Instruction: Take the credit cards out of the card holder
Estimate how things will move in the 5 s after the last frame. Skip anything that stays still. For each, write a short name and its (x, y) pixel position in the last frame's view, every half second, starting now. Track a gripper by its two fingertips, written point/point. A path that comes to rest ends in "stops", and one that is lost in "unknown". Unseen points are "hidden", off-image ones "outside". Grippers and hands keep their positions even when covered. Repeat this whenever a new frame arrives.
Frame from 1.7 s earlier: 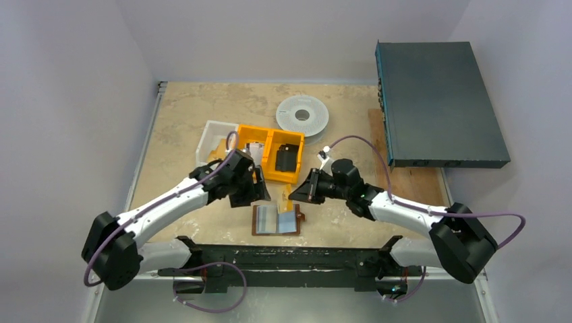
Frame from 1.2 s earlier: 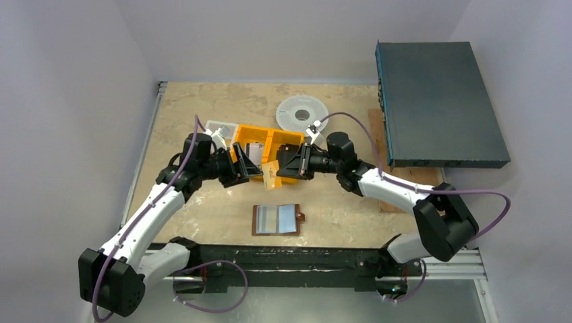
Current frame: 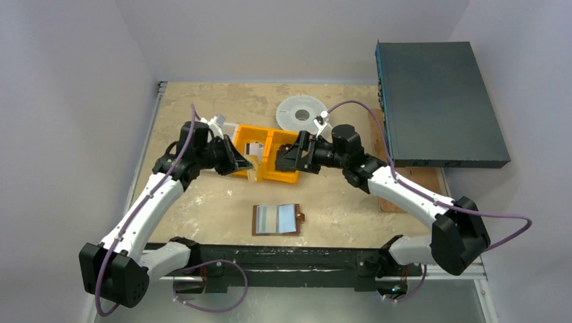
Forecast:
gold credit card: (253, 169) (235, 160) (217, 152) (219, 151) (219, 149) hidden (219, 149) stops
robot's left gripper: (251, 165)/(252, 165) (216, 138)/(217, 138) (214, 137)/(215, 137) (210, 137)/(217, 138) (206, 130)/(222, 130) (224, 164)/(240, 162) (225, 192)/(240, 189) (224, 199)/(239, 195) (243, 212)/(252, 209) (258, 220)/(264, 219) (265, 222)/(270, 221)
robot's right gripper: (276, 162)/(291, 166) (284, 167)/(302, 170) (289, 166)/(309, 168) (290, 166)/(310, 168) (288, 170)/(308, 171) (269, 205)/(292, 200) (262, 214)/(280, 209) (266, 215)/(274, 212) (269, 215)/(272, 214) stops

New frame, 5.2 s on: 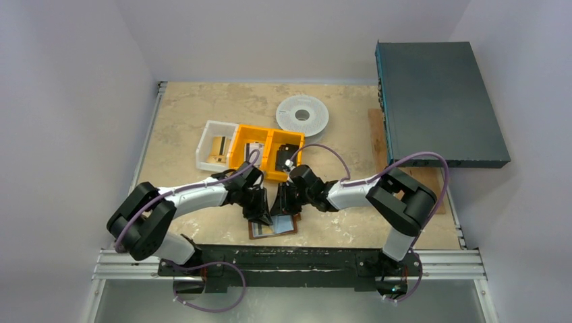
robot's left gripper: (269, 223)/(272, 223) (269, 223)/(270, 223) (271, 221)/(272, 220) (279, 217)/(284, 217) (283, 220)/(291, 219) (280, 216)/(292, 215) (261, 212)/(274, 212) (243, 215)/(253, 214) (253, 217)/(256, 216) (258, 218)/(259, 217) (260, 218)/(261, 218)
robot's right gripper: (271, 213)/(274, 213) (269, 209)/(280, 210) (270, 198)/(285, 199) (279, 196)/(295, 197) (284, 194)/(300, 195) (281, 191)/(297, 192) (268, 189)/(282, 190) (267, 197)/(281, 198) (268, 208)/(276, 209) (268, 213)/(275, 214) (267, 215)/(274, 216)

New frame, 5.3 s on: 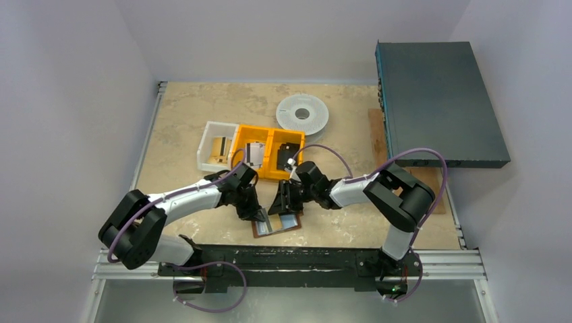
brown card holder: (276, 220) (276, 220) (276, 220) (276, 220) (276, 219) (275, 219) (275, 219) (275, 219) (271, 217) (265, 215) (265, 216)
gold credit card with black stripe: (271, 220) (272, 219) (273, 219) (273, 218) (274, 217) (276, 217) (276, 217) (279, 216) (283, 213) (284, 205) (280, 193)
robot's left gripper: (263, 219)/(264, 219) (264, 219)/(264, 219) (263, 219)/(264, 219) (263, 219)/(264, 219) (262, 220)/(263, 219) (261, 220)/(261, 219) (261, 220)/(262, 219) (261, 220)/(261, 219) (260, 218)/(261, 218) (245, 210)/(256, 206) (249, 190)/(263, 184)
robot's right gripper: (268, 213)/(274, 214) (272, 213)/(277, 214) (275, 214)/(277, 215) (277, 213)/(278, 214) (280, 212)/(280, 212) (280, 211)/(285, 212) (278, 212)/(281, 213) (282, 211)/(282, 211) (287, 208)/(287, 208) (287, 203)/(287, 204) (282, 187)/(283, 188)

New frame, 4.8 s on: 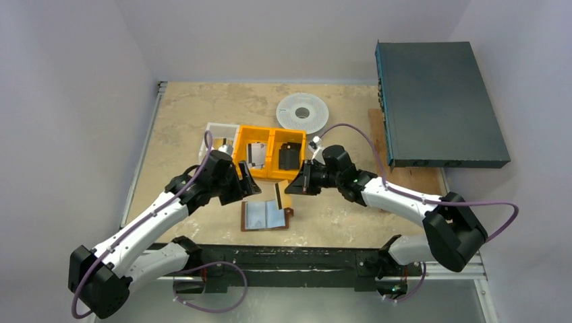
gold credit card with black stripe: (282, 195) (275, 190) (273, 191) (254, 178) (223, 154) stops
robot's left gripper: (242, 197)/(259, 190) (259, 187)/(268, 183) (270, 182)/(270, 182) (254, 174)/(255, 174) (219, 143)/(220, 143) (217, 140)/(217, 140) (213, 140)/(216, 140) (213, 136)/(223, 137) (217, 155)/(230, 153) (220, 184)/(232, 182) (216, 197)/(228, 195)
robot's right gripper: (286, 191)/(286, 191) (277, 185)/(278, 185) (277, 184)/(277, 184) (277, 178)/(291, 181) (284, 179)/(303, 181) (288, 179)/(307, 180) (290, 178)/(309, 179) (290, 179)/(309, 180) (275, 202)/(297, 199) (257, 213)/(277, 207) (252, 216)/(267, 211)

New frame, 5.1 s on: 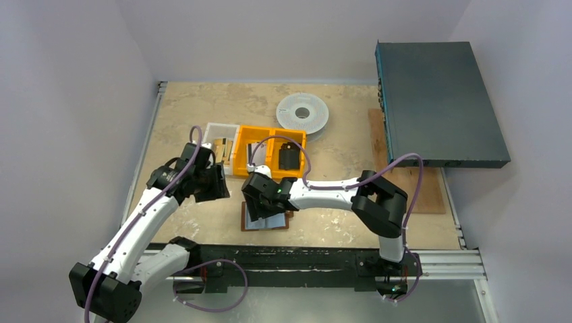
robot's left gripper: (216, 197)/(228, 195) (227, 208)/(238, 205) (241, 215)/(248, 212) (252, 216)/(253, 215) (254, 215)/(254, 215) (255, 214)/(256, 214) (267, 211)/(268, 211) (246, 206)/(248, 205) (242, 211)/(244, 210) (245, 212)/(246, 211) (247, 212)/(248, 212)
robot's right gripper: (253, 216)/(268, 211) (255, 215)/(265, 211) (261, 213)/(264, 212) (262, 212)/(265, 212) (266, 211)/(271, 210) (264, 207)/(274, 206) (267, 197)/(290, 194) (263, 204)/(278, 203) (257, 211)/(263, 211) stops

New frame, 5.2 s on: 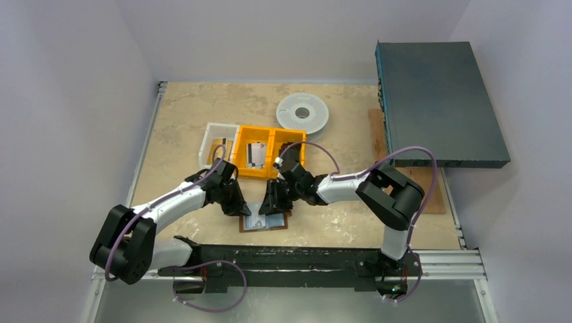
silver credit card: (257, 216) (261, 216) (262, 215) (263, 214) (266, 213) (267, 213) (267, 213) (273, 212) (277, 206) (275, 193) (271, 180)
robot's left gripper: (249, 213)/(250, 213) (255, 214)/(255, 213) (255, 214)/(255, 214) (255, 214)/(255, 214) (254, 214)/(255, 214) (254, 214)/(255, 213) (254, 214)/(255, 213) (254, 214)/(255, 213) (251, 212)/(252, 212) (245, 192)/(262, 186) (262, 183)/(272, 179)
robot's right gripper: (260, 213)/(266, 213) (263, 212)/(268, 213) (266, 211)/(269, 212) (267, 211)/(268, 212) (273, 212)/(273, 212) (274, 211)/(276, 212) (272, 211)/(274, 211) (277, 208)/(277, 208) (281, 205)/(282, 205) (280, 188)/(280, 188) (274, 176)/(274, 176)

